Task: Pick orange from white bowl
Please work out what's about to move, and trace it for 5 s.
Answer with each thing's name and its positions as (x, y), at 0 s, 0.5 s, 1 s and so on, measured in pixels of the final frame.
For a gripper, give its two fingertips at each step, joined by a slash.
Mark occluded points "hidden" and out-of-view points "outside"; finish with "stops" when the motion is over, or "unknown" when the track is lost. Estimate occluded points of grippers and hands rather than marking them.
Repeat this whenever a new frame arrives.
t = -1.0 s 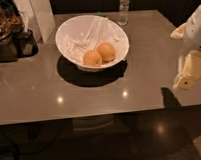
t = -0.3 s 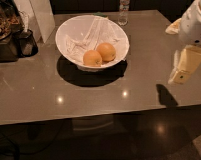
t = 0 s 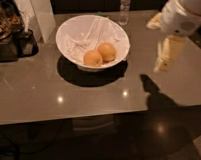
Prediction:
robot gripper: (156, 71)/(147, 26) (135, 57)/(123, 18) (131, 52)/(119, 11) (126, 47)/(112, 10) (118, 42)/(107, 13) (114, 41)/(106, 18) (114, 47)/(106, 25) (113, 54)/(106, 32) (108, 55)/(100, 35) (105, 56)/(98, 39) (105, 58)/(100, 43)

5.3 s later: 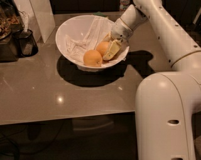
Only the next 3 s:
orange: (105, 51) (105, 44) (109, 29) (118, 15) (124, 7) (125, 8) (128, 12)
robot gripper: (105, 59)/(100, 45) (105, 53)/(101, 39) (108, 39)/(103, 22) (116, 28)/(110, 9) (120, 22)/(114, 2) (121, 23)/(115, 3) (124, 26)/(118, 5)

